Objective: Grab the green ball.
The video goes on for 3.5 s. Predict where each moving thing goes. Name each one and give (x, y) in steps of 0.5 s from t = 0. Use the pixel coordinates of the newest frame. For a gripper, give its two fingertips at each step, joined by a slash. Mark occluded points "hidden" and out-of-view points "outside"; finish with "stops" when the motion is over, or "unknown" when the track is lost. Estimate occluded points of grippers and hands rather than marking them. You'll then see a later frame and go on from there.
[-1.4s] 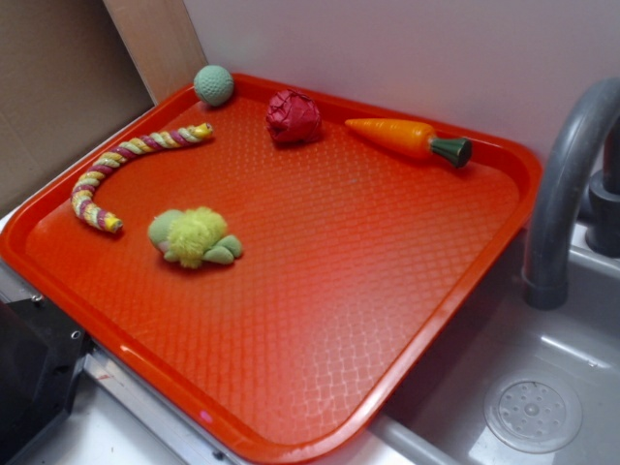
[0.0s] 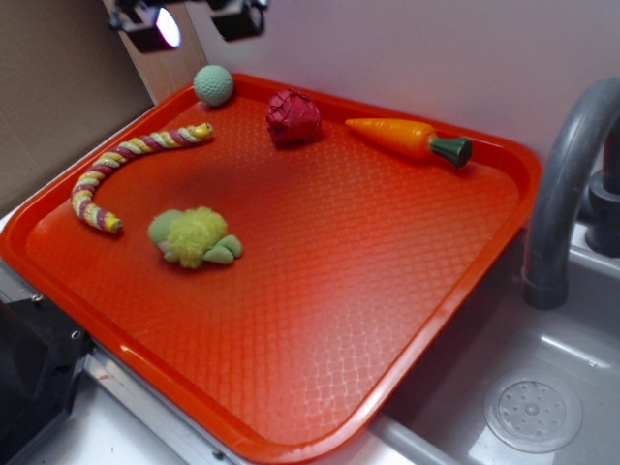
robot's right gripper: (185, 40)/(251, 31) (189, 64)/(250, 55) (191, 71)/(249, 65) (185, 74)/(240, 70) (182, 81)/(235, 79) (185, 90)/(235, 92) (191, 89)/(222, 91) (192, 89)/(217, 91)

